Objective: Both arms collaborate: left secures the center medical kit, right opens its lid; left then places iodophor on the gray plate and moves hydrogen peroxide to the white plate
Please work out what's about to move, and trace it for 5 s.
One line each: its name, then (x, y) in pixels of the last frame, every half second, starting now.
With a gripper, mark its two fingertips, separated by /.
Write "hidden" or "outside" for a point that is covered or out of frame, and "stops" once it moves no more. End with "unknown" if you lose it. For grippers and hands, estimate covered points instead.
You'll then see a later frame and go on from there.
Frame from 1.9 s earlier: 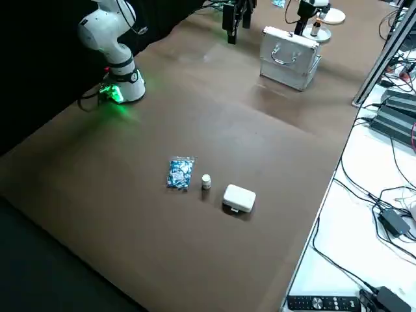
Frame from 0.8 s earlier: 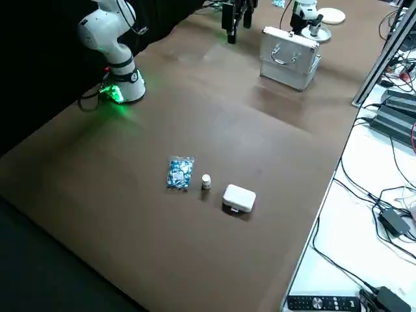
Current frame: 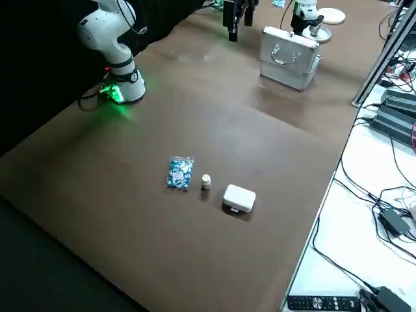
right gripper: (294, 45)/(298, 40) (294, 46)/(297, 41) (294, 46)/(296, 43) (294, 47)/(296, 44) (294, 46)/(296, 44) (295, 43)/(297, 40) (297, 38)/(299, 35) (299, 29)/(301, 26) (300, 21)/(303, 18) (303, 12)/(306, 9) (308, 5)/(311, 2)

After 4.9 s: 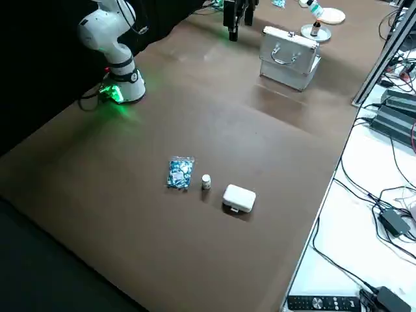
white hydrogen peroxide bottle with teal label: (315, 8) hidden hidden hidden hidden hidden hidden (333, 1) (333, 2) (331, 3) (330, 4)
right gripper: (308, 5)/(311, 2) outside outside outside outside outside outside outside outside outside (326, 2)/(334, 1)

